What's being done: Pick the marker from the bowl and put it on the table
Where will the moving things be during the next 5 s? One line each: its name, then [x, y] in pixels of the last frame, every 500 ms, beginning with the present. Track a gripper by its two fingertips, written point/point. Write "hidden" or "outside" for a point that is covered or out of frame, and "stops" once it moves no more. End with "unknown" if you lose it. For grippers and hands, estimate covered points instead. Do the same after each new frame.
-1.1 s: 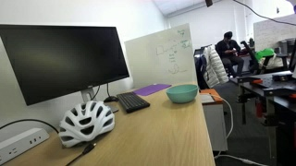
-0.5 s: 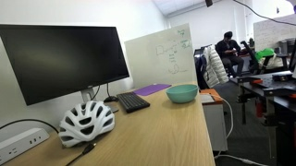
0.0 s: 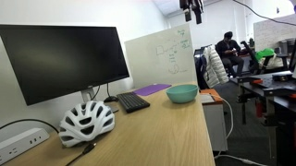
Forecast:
white and blue marker: hidden hidden hidden hidden hidden hidden hidden hidden [175, 67] [172, 72] [174, 100]
black two-finger gripper: [188, 21]/[199, 24] [178, 50]/[193, 48] [179, 67]/[197, 63] [179, 78]/[198, 74] [179, 88]/[196, 84] [178, 93]/[193, 89] [177, 96]/[189, 94] [178, 93]/[183, 91] [175, 75]/[180, 72] [170, 79]/[176, 75] [171, 107]/[178, 103]

